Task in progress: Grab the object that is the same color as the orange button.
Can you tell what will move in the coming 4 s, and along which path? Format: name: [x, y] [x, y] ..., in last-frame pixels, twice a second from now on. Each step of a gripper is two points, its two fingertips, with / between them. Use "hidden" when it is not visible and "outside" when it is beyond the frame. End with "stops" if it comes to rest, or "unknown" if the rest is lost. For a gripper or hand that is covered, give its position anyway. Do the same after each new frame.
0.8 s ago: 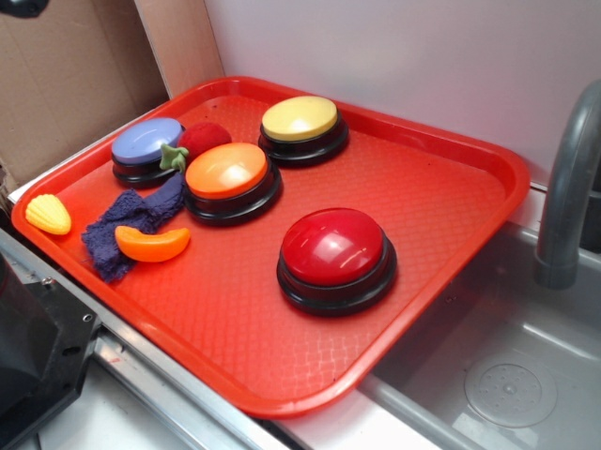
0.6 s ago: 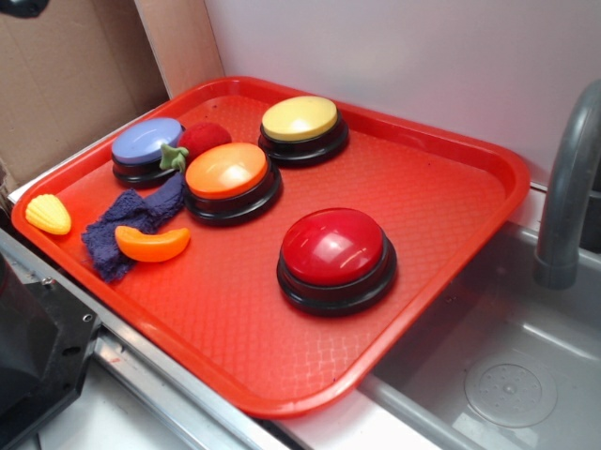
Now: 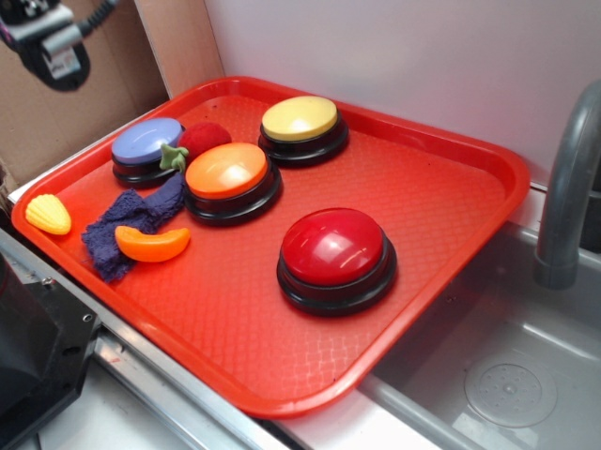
orange toy fruit slice: [152, 245] [152, 245] [152, 245] [152, 245] [151, 247] [148, 250] [140, 240] [125, 215] [111, 190]
dark purple cloth: [130, 225] [130, 225] [130, 225] [130, 225] [127, 226] [123, 227] [121, 228] stops
robot's right gripper: [38, 49]/[73, 73] [87, 103]/[108, 141] [118, 163]/[135, 208] [142, 208]/[159, 255] [158, 230]/[175, 273] [164, 242]/[181, 283] [168, 248]/[179, 273] [149, 247]/[164, 270] [131, 182]/[155, 202]

